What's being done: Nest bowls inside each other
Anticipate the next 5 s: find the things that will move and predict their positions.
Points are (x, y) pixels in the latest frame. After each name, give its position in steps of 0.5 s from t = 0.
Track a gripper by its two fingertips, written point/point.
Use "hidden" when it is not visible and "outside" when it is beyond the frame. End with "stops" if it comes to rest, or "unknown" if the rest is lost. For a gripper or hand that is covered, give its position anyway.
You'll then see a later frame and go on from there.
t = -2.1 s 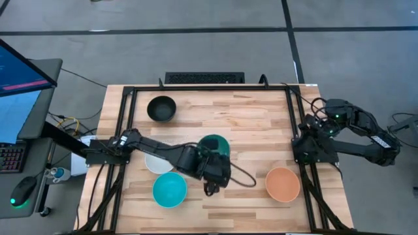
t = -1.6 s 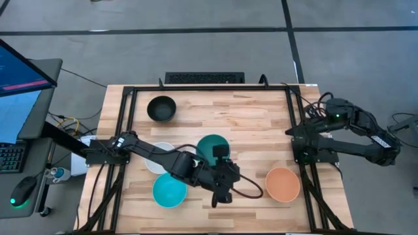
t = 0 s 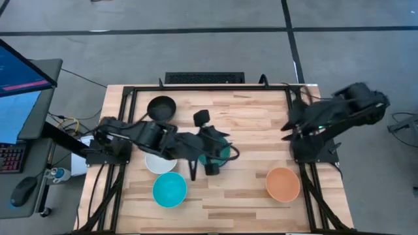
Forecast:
peach bowl: (283, 184) (283, 184) (283, 184) (283, 184) (283, 183) (279, 177) (262, 159) (230, 150) (214, 147) (212, 150) (216, 145)
robot's left gripper: (230, 136)/(231, 143) (220, 141)/(221, 147) (222, 140)/(223, 147) (221, 141)/(223, 147) (217, 138)/(219, 144) (217, 138)/(219, 144) (215, 138)/(217, 144) (193, 119)/(196, 125) (164, 103)/(165, 110) (155, 99)/(157, 106) (158, 104)/(160, 110)
robot's right gripper: (284, 140)/(283, 130) (299, 169)/(300, 160) (282, 173)/(284, 163) (282, 170)/(285, 161) (281, 172)/(283, 164) (282, 165)/(282, 165) (269, 146)/(269, 146) (232, 134)/(232, 133) (214, 135)/(214, 135) (218, 138)/(219, 136) (219, 135)/(222, 129)

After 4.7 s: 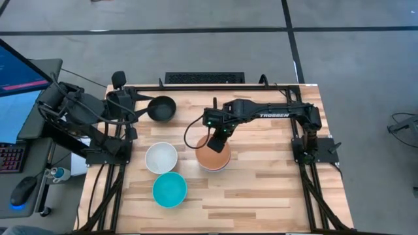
peach bowl: (213, 152) (217, 140) stops
light gray bowl: (214, 157) (217, 148) (219, 145) stops
robot's left gripper: (155, 99)/(157, 106) (164, 112)/(165, 118) (165, 108)/(167, 114) (171, 111)/(172, 116) (172, 109)/(174, 115) (177, 111)/(179, 117) (184, 114)/(185, 119) (185, 112)/(187, 118) (187, 113)/(188, 119) (186, 113)/(188, 119) (175, 112)/(177, 116)
robot's right gripper: (218, 139)/(219, 136) (217, 125)/(221, 119) (222, 127)/(227, 121) (226, 121)/(228, 119) (224, 123)/(226, 119) (213, 132)/(215, 123) (212, 126)/(213, 118) (211, 126)/(212, 123) (208, 124)/(209, 120) (204, 132)/(204, 127) (214, 109)/(215, 103)

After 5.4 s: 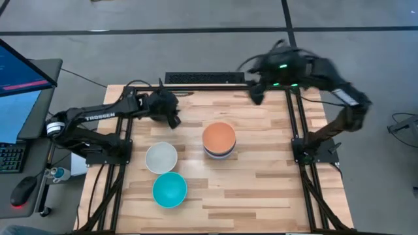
black bowl: (161, 109) (161, 109) (161, 109) (161, 108) (161, 108) (161, 108) (161, 108) (162, 107) (163, 106) (169, 106) (196, 105)
robot's left gripper: (178, 106)/(181, 110) (168, 119)/(172, 123) (170, 121)/(174, 126) (168, 111)/(172, 116) (169, 118)/(173, 123) (169, 112)/(173, 118) (170, 113)/(172, 116) (173, 113)/(174, 115) (168, 116)/(171, 120) (172, 117)/(172, 117) (195, 115)/(195, 115)
robot's right gripper: (241, 84)/(247, 73) (263, 79)/(271, 69) (263, 78)/(271, 69) (265, 76)/(273, 68) (266, 78)/(274, 69) (266, 78)/(274, 70) (266, 78)/(274, 70) (266, 78)/(274, 70) (266, 79)/(274, 70) (266, 79)/(275, 70) (275, 77)/(283, 68)

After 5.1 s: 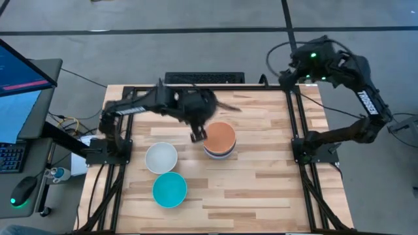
black bowl: (201, 104) (216, 133) (217, 136) (214, 135) stops
white bowl: (161, 158) (161, 158) (161, 158) (161, 158) (161, 158) (161, 158) (161, 158) (161, 158) (161, 158) (157, 157) (152, 155)
robot's left gripper: (205, 121)/(205, 121) (214, 150)/(214, 150) (214, 156)/(214, 156) (210, 152)/(210, 152) (210, 149)/(210, 151) (198, 133)/(199, 136) (176, 144)/(178, 146) (178, 156)/(180, 157) (177, 158)/(184, 159) (180, 159)/(188, 161) (165, 158)/(173, 160)
robot's right gripper: (280, 74)/(289, 66) (296, 77)/(305, 70) (299, 84)/(309, 77) (302, 92)/(311, 85) (302, 91)/(311, 85) (301, 91)/(311, 84) (302, 91)/(312, 84) (304, 88)/(313, 82) (304, 91)/(313, 83) (307, 93)/(315, 84) (307, 93)/(315, 85)

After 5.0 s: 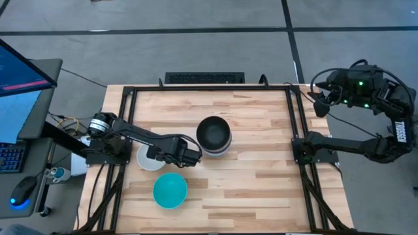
white bowl: (152, 155) (152, 155) (150, 154) (181, 135) (209, 130) (216, 130) stops
robot's left gripper: (165, 158)/(173, 160) (163, 158)/(167, 159) (165, 160)/(165, 160) (201, 137)/(201, 137) (212, 147)/(212, 147) (212, 149)/(212, 149) (213, 145)/(213, 146) (213, 141)/(213, 147) (201, 152)/(205, 159) (168, 163)/(175, 165) (157, 180)/(162, 185)

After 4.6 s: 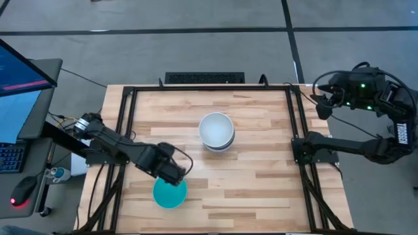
turquoise bowl: (170, 191) (170, 191) (167, 189) (166, 188) (166, 188) (180, 168) (194, 147) (210, 128) (216, 129) (217, 131) (217, 133)
robot's left gripper: (164, 166)/(171, 169) (157, 180)/(162, 185) (158, 180)/(163, 185) (153, 172)/(158, 177) (151, 176)/(156, 181) (156, 180)/(157, 181) (180, 153)/(180, 153) (202, 117)/(202, 117) (204, 119)/(204, 119) (204, 124)/(204, 125) (204, 118)/(207, 121)

